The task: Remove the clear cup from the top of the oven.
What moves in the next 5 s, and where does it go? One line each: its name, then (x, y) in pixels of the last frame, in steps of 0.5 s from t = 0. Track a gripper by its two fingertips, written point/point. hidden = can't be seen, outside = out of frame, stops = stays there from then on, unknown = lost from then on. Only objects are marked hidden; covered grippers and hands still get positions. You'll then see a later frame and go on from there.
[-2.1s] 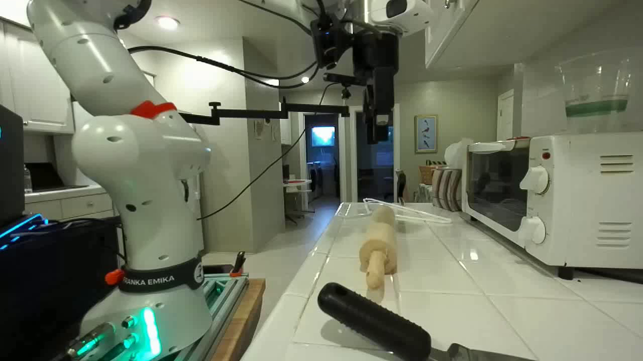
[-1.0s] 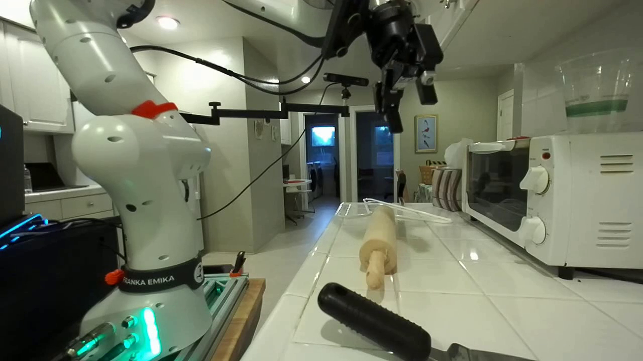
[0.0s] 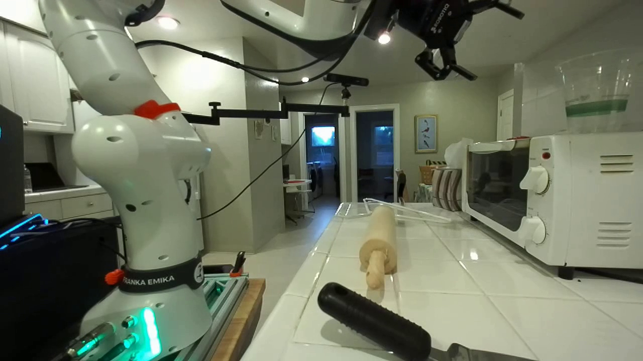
gripper: (521, 17)/(478, 75) (520, 17)/(477, 75) (507, 36)/(471, 86) (514, 43)/(480, 92) (531, 34)/(502, 85) (550, 14)/(526, 69) (571, 19)/(546, 76) (576, 37)/(554, 83) (577, 52)/(562, 81) (575, 53)/(560, 83) (572, 57)/(559, 81)

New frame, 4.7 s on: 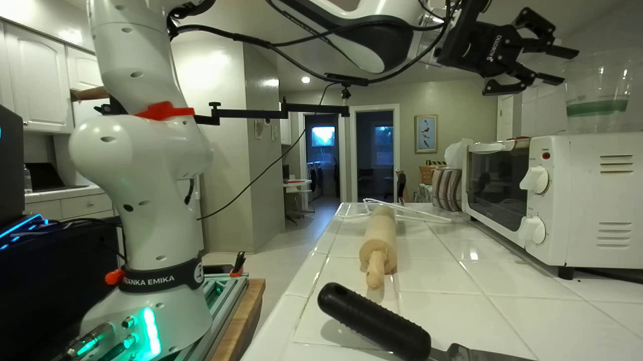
clear plastic cup with green band: (597, 93) (599, 92) (600, 90) (601, 89) (580, 82) (541, 65) (516, 64) (503, 71) (492, 70) (475, 81) (453, 110)
gripper: (573, 56)/(561, 81) (569, 58)/(557, 81) (562, 67)/(558, 74) (560, 69)/(559, 71) (546, 60)/(545, 62) (505, 42)/(504, 44) (489, 44)/(488, 46) (476, 65)/(475, 66) (462, 49)/(461, 50) (461, 47)/(460, 49) (433, 79)/(432, 81)

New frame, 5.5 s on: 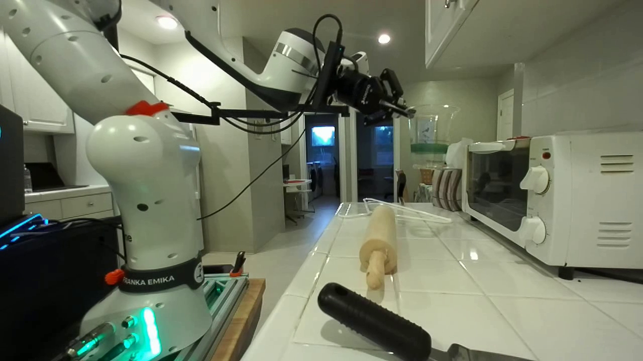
clear plastic cup with green band: (432, 136) (434, 148) (435, 160) (438, 173) (447, 195) (454, 221) (460, 232) stops
gripper: (414, 112)/(413, 113) (404, 132)/(404, 134) (411, 135)/(410, 137) (415, 141)/(415, 143) (426, 161)/(425, 163) (433, 184)/(432, 185) (435, 192)/(432, 199) (438, 178)/(423, 207) (437, 154)/(416, 190) (423, 144)/(400, 174) (393, 124)/(376, 150)

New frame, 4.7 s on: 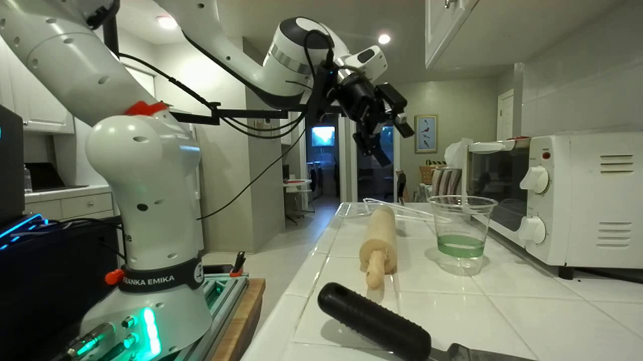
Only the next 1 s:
gripper: (410, 135)/(389, 163) (383, 110)/(370, 137) (372, 86)/(367, 114)

